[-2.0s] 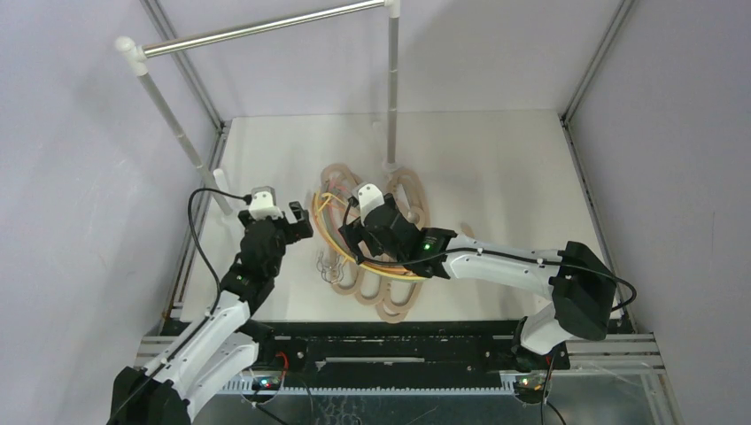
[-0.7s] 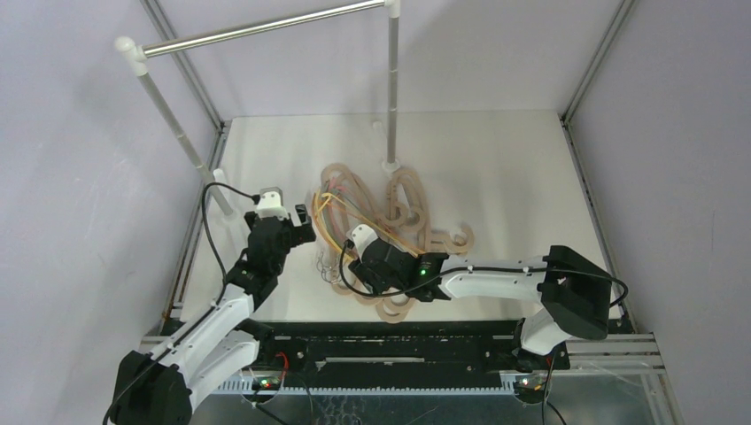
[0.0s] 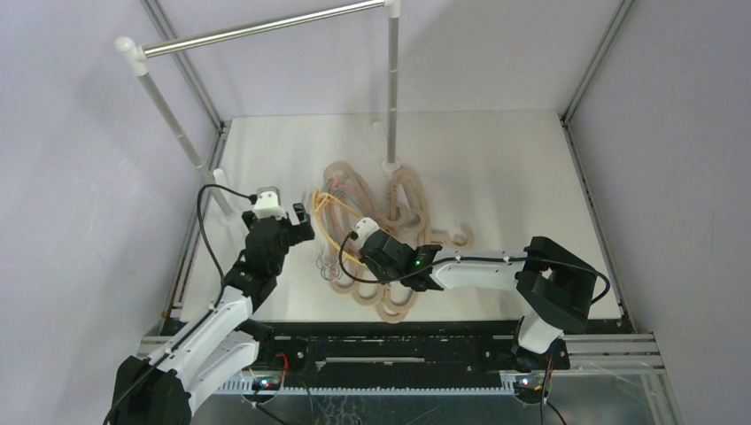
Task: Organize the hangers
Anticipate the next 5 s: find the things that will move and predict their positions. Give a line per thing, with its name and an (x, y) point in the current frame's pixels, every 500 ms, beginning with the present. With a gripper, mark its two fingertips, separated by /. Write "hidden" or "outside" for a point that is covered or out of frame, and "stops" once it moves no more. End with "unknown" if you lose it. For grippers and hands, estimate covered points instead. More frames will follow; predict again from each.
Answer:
yellow hanger: (363, 238) (379, 234) (383, 229) (374, 199) (365, 162) (350, 104) (341, 79) (346, 69) (356, 65) (370, 72) (377, 80)
robot's right gripper: (374, 266)/(376, 264) (375, 253)/(375, 253) (373, 244)/(373, 244) (381, 213)/(381, 213) (368, 180)/(368, 180) (359, 110)/(359, 110) (349, 84)/(349, 84) (349, 67)/(349, 67) (357, 60)/(357, 60) (376, 65)/(376, 67) (401, 79)/(406, 88)

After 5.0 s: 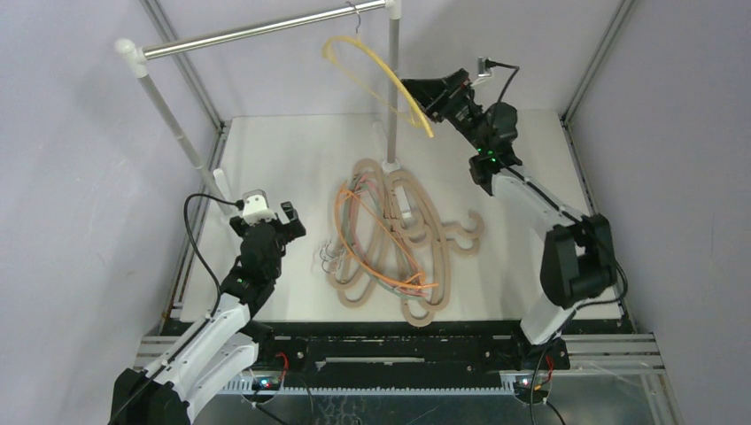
yellow hanger: (378, 81) (365, 84) (359, 86) (352, 82) (345, 78) (353, 80) stops
orange hanger: (373, 243) (373, 243) (373, 243) (373, 243) (373, 243) (383, 243) (385, 229) (364, 209) (327, 180) (301, 129) (300, 110)
robot's right gripper: (403, 79)/(409, 88) (433, 90)/(460, 91) (387, 214)/(413, 197) (382, 265)/(397, 252) (375, 282)/(387, 270) (378, 277)/(378, 277) (380, 257)/(380, 257) (361, 230)/(361, 230) (322, 224)/(322, 224) (302, 155)/(302, 155) (293, 129)/(293, 129)

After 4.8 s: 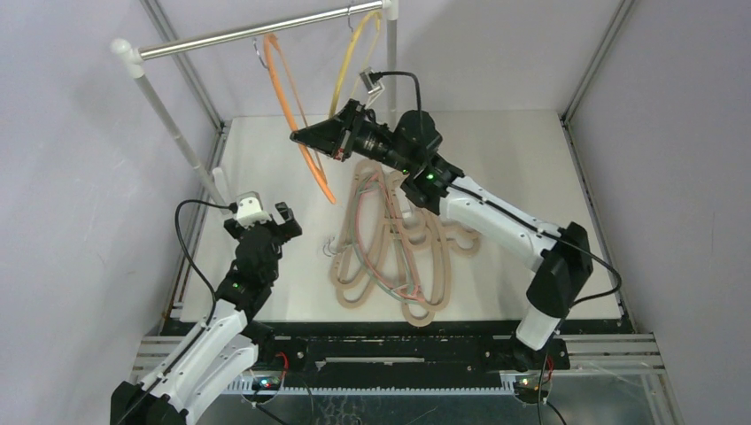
yellow hanger: (352, 80) (353, 85) (359, 85) (360, 85) (377, 81) (384, 78) (391, 75) stops
orange hanger: (297, 119) (304, 96) (314, 93) (347, 89) (371, 86) (379, 82) (388, 78) stops
robot's right gripper: (294, 133)/(294, 133) (298, 105)/(298, 105) (305, 94)/(305, 94) (337, 92)/(337, 92) (368, 80)/(368, 80) (379, 73)/(387, 83) (384, 104)/(407, 108) (374, 253)/(394, 241) (374, 286)/(386, 276) (378, 290)/(382, 287) (380, 284)/(380, 284)

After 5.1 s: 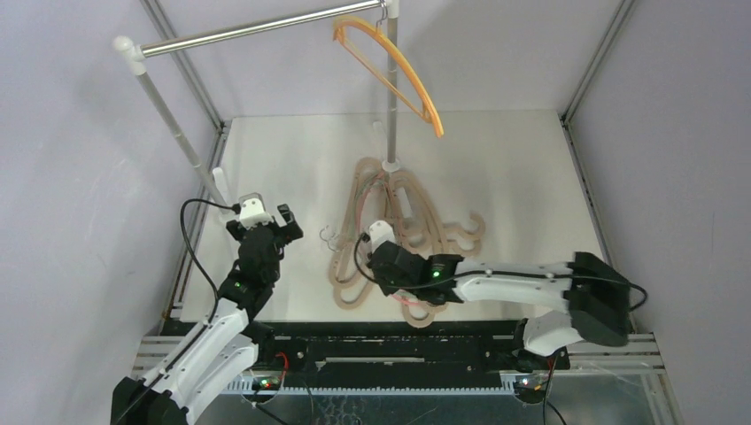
green hanger: (383, 236) (384, 217) (377, 215) (369, 205) (350, 165) (328, 126) (327, 112) (324, 90) (331, 88) (330, 90) (337, 86)
robot's right gripper: (377, 274)/(377, 274) (378, 225)/(378, 225) (367, 223)/(367, 223) (360, 212)/(360, 212) (347, 180)/(347, 180) (327, 144)/(327, 144) (330, 130)/(330, 130) (326, 104)/(326, 104) (330, 101)/(330, 101) (337, 102)/(356, 106) (329, 151)/(367, 137)

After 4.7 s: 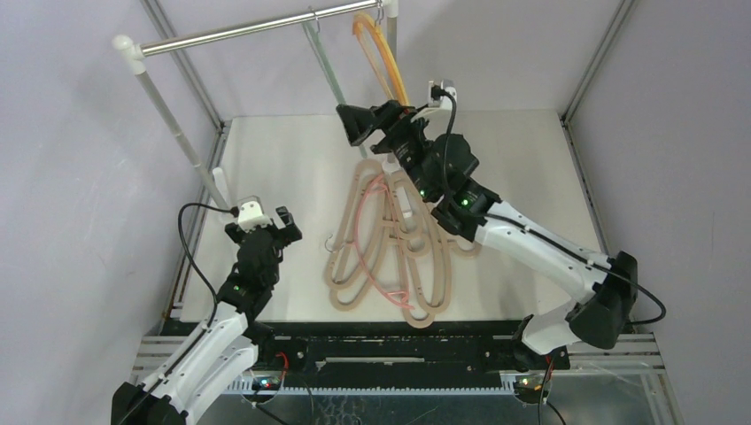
pink hanger: (379, 244) (379, 244) (379, 244) (379, 244) (380, 244) (382, 243) (371, 228) (328, 184) (286, 135) (284, 96) (315, 96)
robot's right gripper: (339, 107)/(369, 108) (327, 202)/(364, 180) (358, 273)/(386, 252) (375, 291)/(399, 273) (379, 291)/(397, 278) (385, 283)/(385, 283) (372, 275)/(372, 275) (326, 230)/(326, 230) (284, 168)/(284, 168) (275, 120)/(275, 120) (300, 115)/(300, 115)

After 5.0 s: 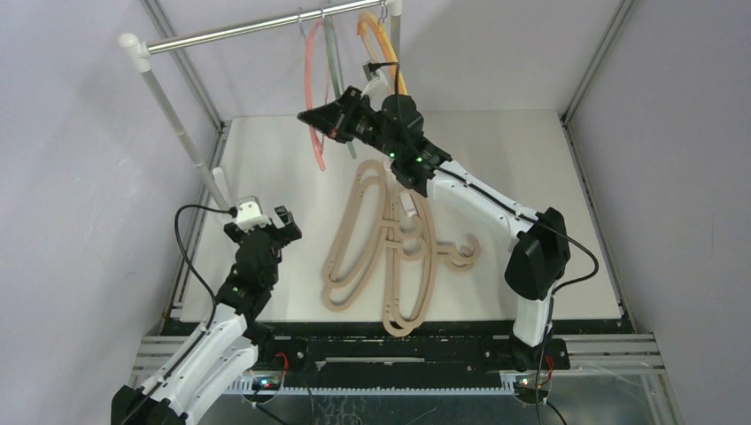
green hanger: (338, 88) (360, 86) (373, 81) (378, 72) (378, 71) (381, 74) (383, 79) stops
pink hanger: (317, 94) (345, 90) (362, 85) (368, 86) (371, 79) (372, 76) (370, 84) stops
robot's left gripper: (256, 223)/(288, 212) (257, 224)/(289, 213) (257, 223)/(290, 213) (257, 223)/(289, 213) (257, 223)/(289, 213) (257, 224)/(290, 213) (257, 224)/(290, 213) (284, 222)/(316, 221) (330, 237)/(353, 246) (344, 253)/(363, 265) (356, 253)/(373, 265)
robot's right gripper: (303, 113)/(303, 113) (338, 99)/(338, 99) (352, 95)/(353, 95) (368, 80)/(386, 89) (392, 113)/(432, 117) (430, 132)/(471, 140) (411, 225)/(444, 224) (413, 248)/(443, 250) (426, 245)/(456, 248) (440, 243)/(469, 249) (449, 245)/(478, 251)

